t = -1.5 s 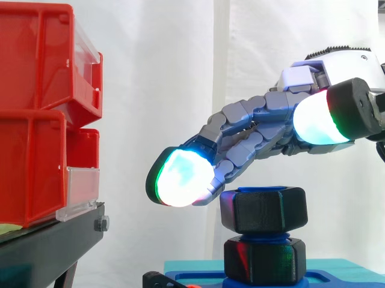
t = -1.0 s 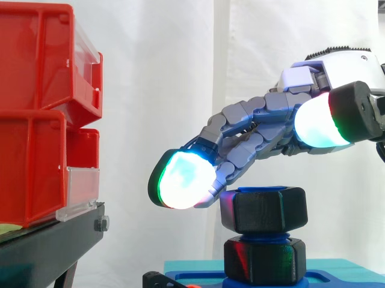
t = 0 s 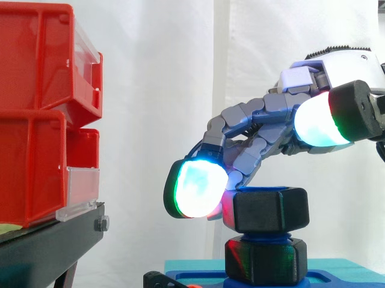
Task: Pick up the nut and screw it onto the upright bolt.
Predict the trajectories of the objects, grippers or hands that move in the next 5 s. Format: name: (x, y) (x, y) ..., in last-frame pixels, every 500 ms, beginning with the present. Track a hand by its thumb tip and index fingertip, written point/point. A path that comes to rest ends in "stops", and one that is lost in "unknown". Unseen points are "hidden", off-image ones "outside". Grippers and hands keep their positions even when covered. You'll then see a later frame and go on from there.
black hex nut: (265, 210) (270, 209) (274, 208) (274, 208) (273, 208) (272, 208) (271, 210) (268, 211) (265, 214) stops
five-fingered robot hand: (296, 126)/(194, 215) (294, 126)/(201, 216) (292, 127)/(207, 216) (291, 127)/(209, 217) (291, 126)/(208, 216) (288, 118)/(213, 211) (280, 112)/(240, 206) (278, 116)/(262, 200) (282, 114)/(277, 190) (281, 95)/(250, 177) (286, 88)/(195, 172)

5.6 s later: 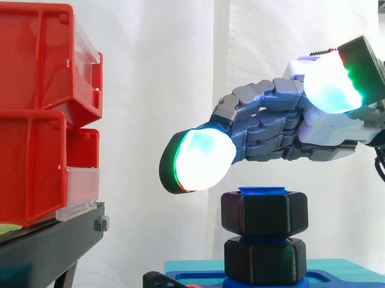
five-fingered robot hand: (307, 93)/(190, 188) (287, 89)/(177, 181) (286, 101)/(185, 193) (286, 113)/(193, 206) (285, 125)/(201, 218) (281, 128)/(231, 209) (288, 113)/(265, 190) (287, 82)/(248, 166) (284, 64)/(202, 151) (281, 65)/(181, 159) (267, 106)/(172, 203)

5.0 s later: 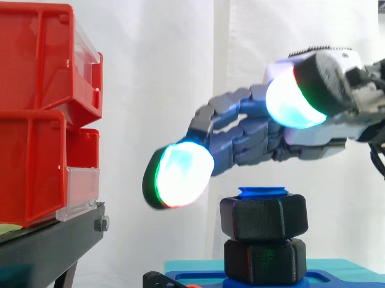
five-fingered robot hand: (267, 106)/(172, 203) (266, 122)/(176, 223) (271, 119)/(180, 224) (267, 119)/(183, 221) (266, 123)/(194, 221) (267, 125)/(211, 220) (271, 128)/(228, 219) (280, 132)/(274, 210) (285, 102)/(274, 184) (283, 79)/(202, 161) (290, 94)/(183, 176)

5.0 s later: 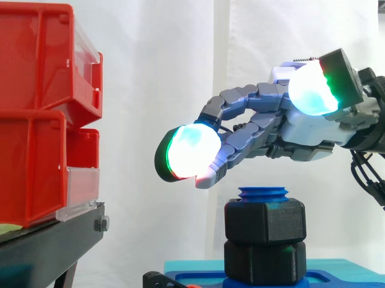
five-fingered robot hand: (290, 94)/(183, 176) (292, 101)/(187, 191) (300, 127)/(193, 212) (299, 130)/(201, 215) (299, 133)/(209, 218) (297, 134)/(225, 220) (297, 132)/(257, 215) (298, 121)/(271, 201) (293, 104)/(236, 185) (289, 87)/(201, 169) (285, 83)/(178, 168)

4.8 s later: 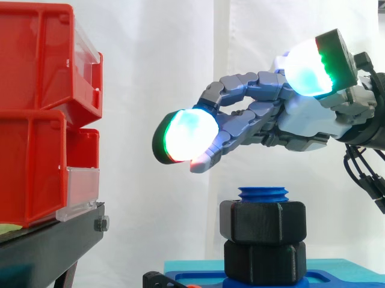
five-fingered robot hand: (286, 76)/(180, 160) (283, 94)/(176, 180) (281, 111)/(173, 199) (288, 125)/(177, 214) (289, 127)/(179, 216) (290, 128)/(178, 215) (293, 128)/(178, 216) (293, 128)/(179, 218) (294, 128)/(180, 219) (294, 128)/(179, 219) (292, 129)/(183, 219)

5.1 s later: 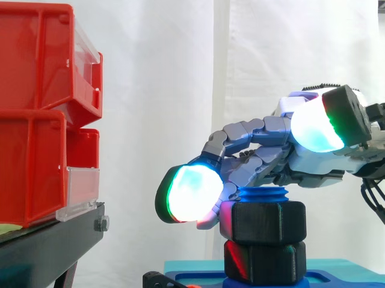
five-fingered robot hand: (292, 129)/(184, 220) (291, 131)/(199, 222) (289, 134)/(214, 224) (290, 127)/(222, 217) (292, 107)/(219, 196) (295, 87)/(216, 176) (289, 91)/(196, 176) (288, 125)/(188, 214) (284, 132)/(183, 220) (284, 143)/(189, 227) (283, 150)/(192, 231)

